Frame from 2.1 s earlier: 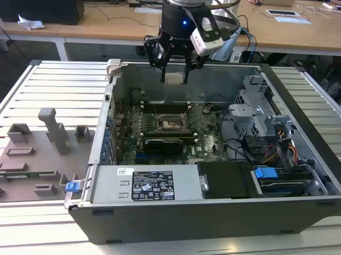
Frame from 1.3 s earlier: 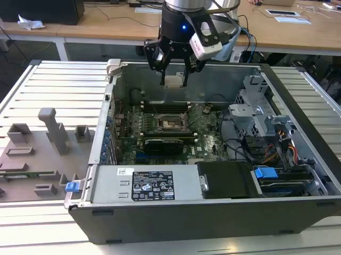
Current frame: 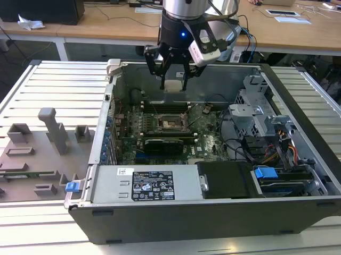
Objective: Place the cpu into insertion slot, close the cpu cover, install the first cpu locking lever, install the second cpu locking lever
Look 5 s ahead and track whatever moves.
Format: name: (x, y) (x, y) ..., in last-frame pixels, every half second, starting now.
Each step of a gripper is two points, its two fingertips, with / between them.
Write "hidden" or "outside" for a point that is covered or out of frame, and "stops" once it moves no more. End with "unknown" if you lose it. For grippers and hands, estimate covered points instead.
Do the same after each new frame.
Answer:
silver square CPU: (173, 86) (173, 87) (173, 87) (173, 88) (173, 89) (173, 90) (173, 91) (173, 92) stops
gripper: (182, 89)/(164, 88) (182, 90)/(164, 89) (182, 91)/(164, 90) (182, 91)/(164, 90) (182, 92)/(164, 91) (182, 93)/(164, 92) (182, 93)/(164, 93) (181, 94)/(164, 94) stops

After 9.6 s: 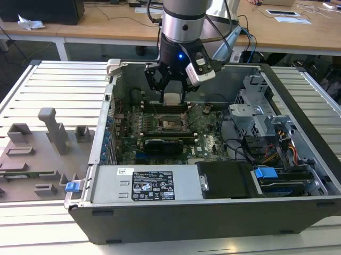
silver square CPU: (172, 99) (172, 100) (172, 101) (172, 102) (171, 104) (171, 105) (171, 107) (172, 107) stops
gripper: (180, 102)/(163, 101) (180, 103)/(163, 102) (180, 103)/(163, 103) (180, 104)/(163, 104) (180, 106)/(163, 105) (180, 107)/(163, 106) (180, 109)/(163, 109) (181, 109)/(164, 109) stops

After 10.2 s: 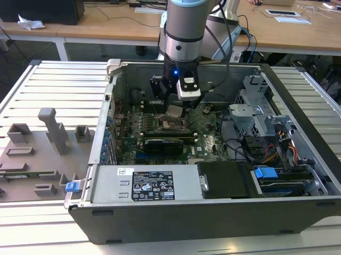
gripper: (182, 116)/(167, 112) (182, 116)/(168, 111) (182, 117)/(168, 111) (182, 118)/(169, 111) (182, 118)/(169, 111) (182, 119)/(170, 111) (181, 119)/(170, 111) (181, 121)/(171, 112) stops

